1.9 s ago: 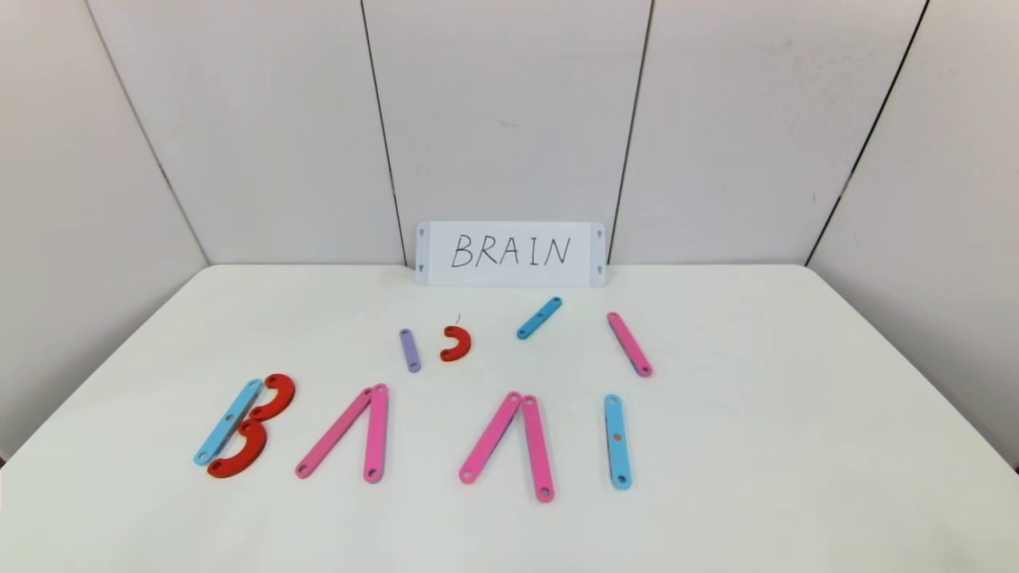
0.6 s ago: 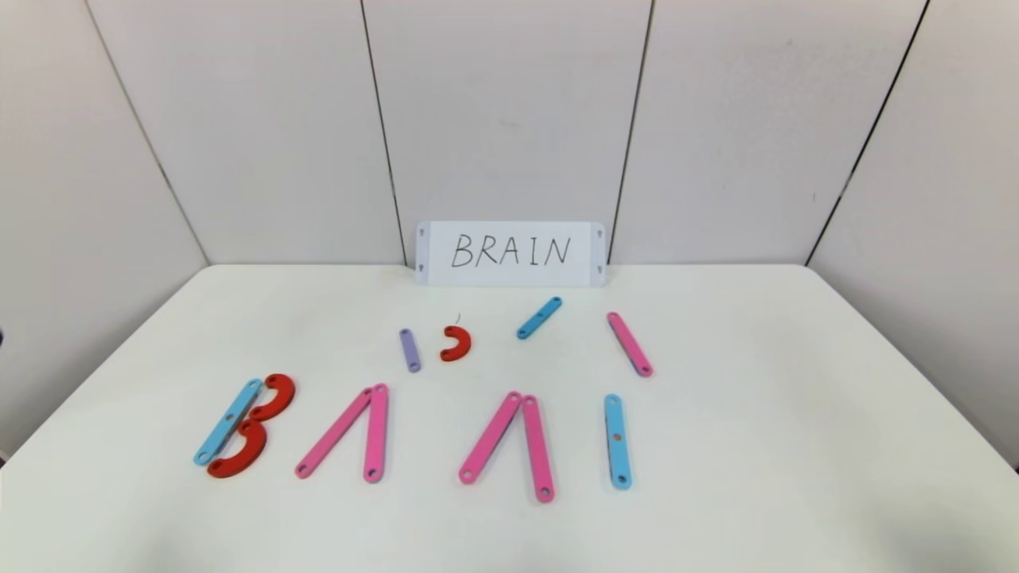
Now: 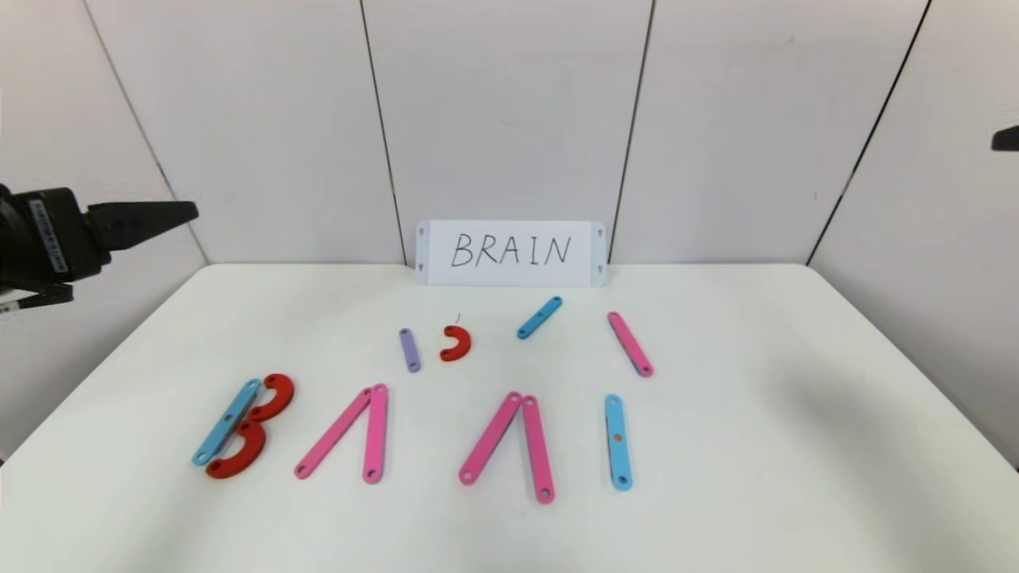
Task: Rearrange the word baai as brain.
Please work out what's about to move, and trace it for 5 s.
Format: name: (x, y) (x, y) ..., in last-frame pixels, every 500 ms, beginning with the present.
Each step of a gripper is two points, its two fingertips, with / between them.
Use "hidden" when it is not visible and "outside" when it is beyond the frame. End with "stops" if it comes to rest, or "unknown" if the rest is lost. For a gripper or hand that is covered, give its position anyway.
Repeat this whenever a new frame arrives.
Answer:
robot's left gripper: (89, 222)/(182, 209) (198, 290)/(276, 283) (230, 335)/(303, 338) (236, 347)/(308, 353) (254, 368)/(324, 377) (253, 395)/(320, 415) (259, 415)/(321, 441) (261, 422)/(322, 451) stops
robot's right gripper: outside (888, 254)/(992, 262) (822, 272)/(910, 284) (815, 332)/(899, 340) (841, 354)/(925, 349) (844, 349)/(928, 345) (845, 348)/(929, 344) (845, 347)/(929, 343) (790, 329)/(867, 332) (770, 331)/(846, 334) (770, 332)/(845, 335)

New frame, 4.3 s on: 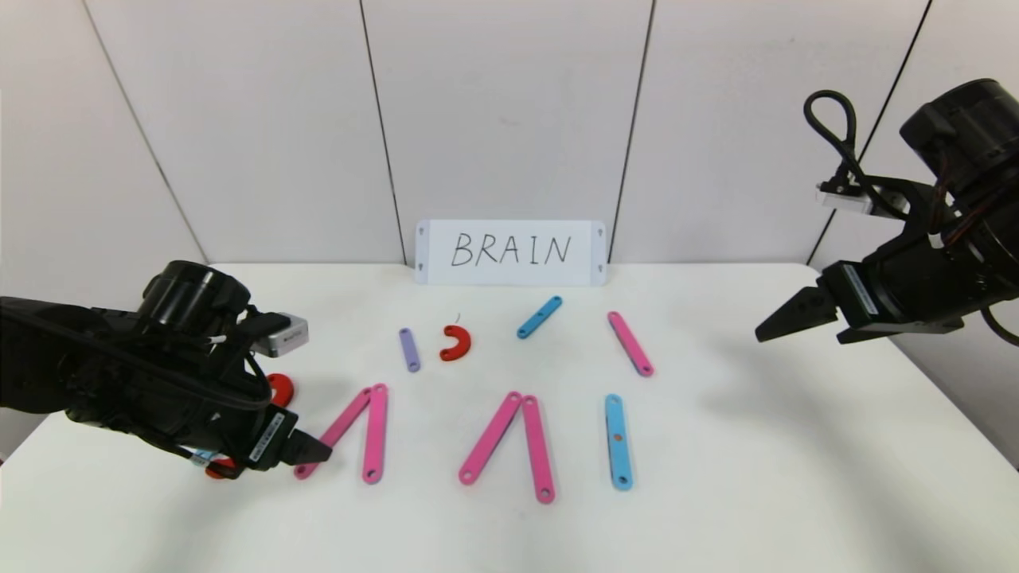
long pink stick: (333, 433) (333, 433) (333, 433) (333, 433) (333, 433) (333, 433) (333, 433) (336, 427) (343, 414) (340, 362) (329, 316)
robot's left gripper: (263, 422)/(324, 451) (264, 421)/(324, 451) (273, 430)/(332, 461) (289, 436)/(346, 469) (299, 426)/(355, 458) (294, 427)/(351, 458) (295, 428)/(351, 459) (310, 436)/(336, 451) (330, 428)/(337, 432) (330, 378)/(339, 380) (324, 324)/(333, 323)

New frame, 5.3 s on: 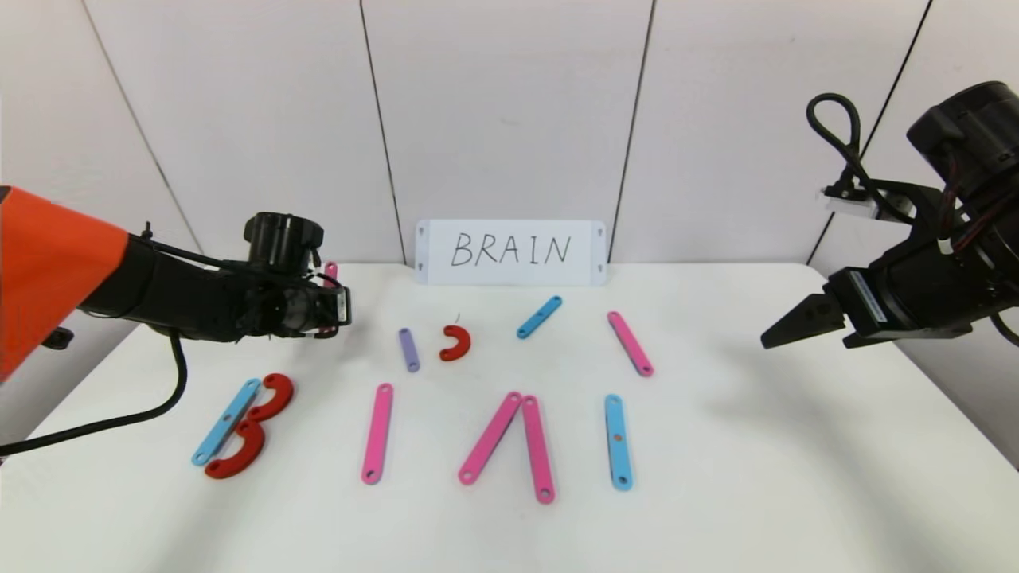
long pink stick: (328, 301) (320, 315) (326, 320) (333, 333) (333, 333) (333, 333) (333, 333) (333, 333) (333, 333) hidden hidden
robot's left gripper: (320, 312)/(329, 311) (315, 326)/(324, 325) (320, 329)/(328, 328) (313, 337)/(345, 333) (304, 329)/(369, 323) (297, 358)/(371, 346) (293, 403)/(370, 394) (322, 419)/(397, 417) (325, 430)/(399, 431) (323, 433)/(397, 441) (324, 434)/(398, 444)

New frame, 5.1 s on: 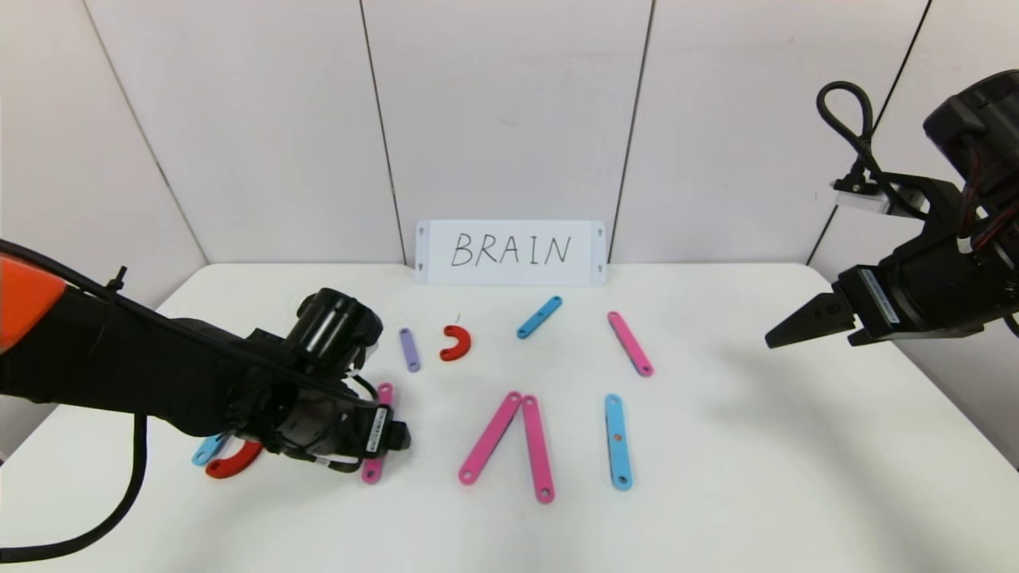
long pink stick: (377, 433) (376, 433) (373, 423) (384, 391) (420, 362) (452, 349) (479, 344) (497, 341) stops
robot's left gripper: (326, 432)/(399, 442) (350, 429)/(393, 434) (367, 426)/(377, 427) (376, 390)/(387, 392) (416, 357)/(426, 359) (450, 348)/(460, 350) (474, 348)/(484, 351) (492, 340)/(501, 343) (497, 342)/(505, 344) (496, 345)/(506, 348) (480, 334)/(524, 346)

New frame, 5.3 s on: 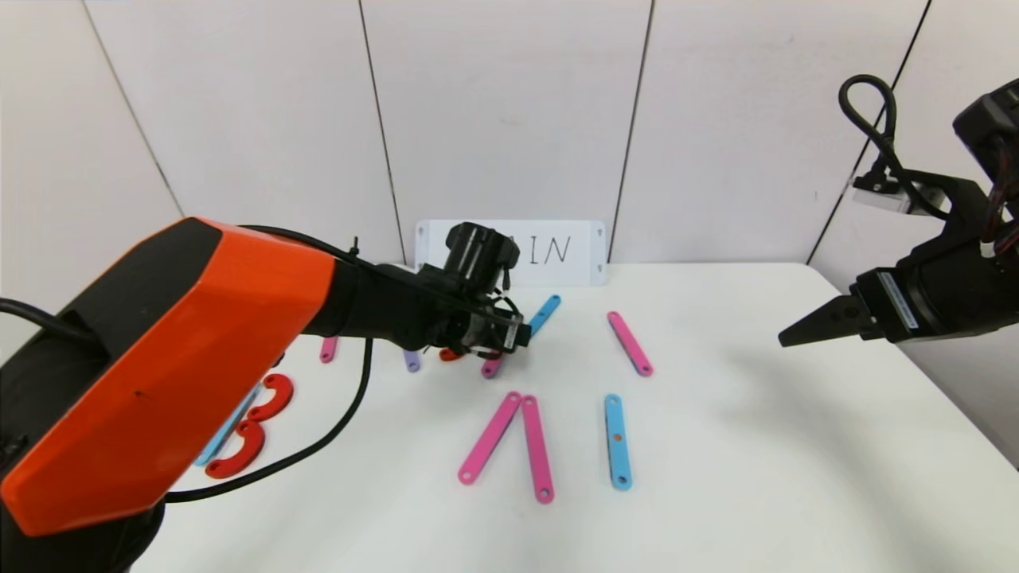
robot's left gripper: (460, 315)/(519, 330) (329, 295)/(396, 302) (263, 321)/(338, 322) (272, 342)/(344, 336) (291, 347)/(358, 336) (286, 346)/(351, 334) (287, 342)/(351, 330) (292, 339)/(354, 326) (294, 342)/(356, 330) (298, 342)/(353, 332) (320, 339)/(332, 337)
robot's right gripper: (794, 336)/(869, 331) (789, 339)/(864, 333) (784, 344)/(858, 336) (785, 346)/(858, 337) (782, 348)/(856, 338) (780, 351)/(853, 340) (779, 352)/(851, 341) (779, 352)/(851, 342) (779, 353)/(851, 342) (779, 353)/(851, 342) (771, 345)/(843, 335)

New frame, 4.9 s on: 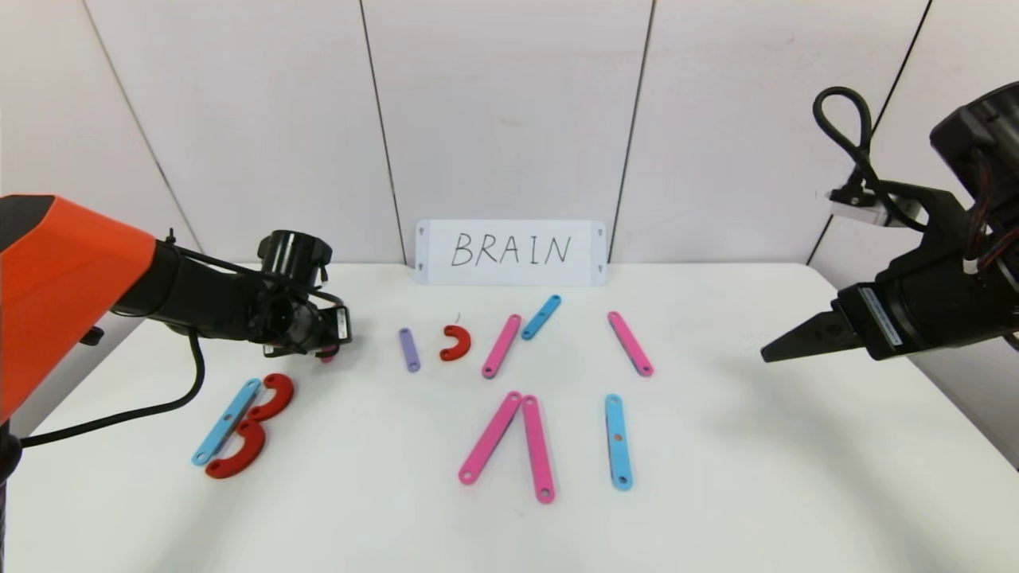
long pink stick: (331, 333) (328, 333) (329, 329) (329, 326) (322, 341) (306, 366) (307, 386) (308, 407) (315, 420) (322, 428) (324, 432)
robot's left gripper: (315, 339)/(337, 335) (322, 340)/(331, 338) (323, 336)/(332, 335) (319, 331)/(329, 330) (315, 346)/(325, 345) (294, 376)/(304, 376) (299, 402)/(310, 402) (297, 418)/(308, 418) (298, 432)/(309, 432) (313, 433)/(324, 433) (314, 440)/(325, 440)

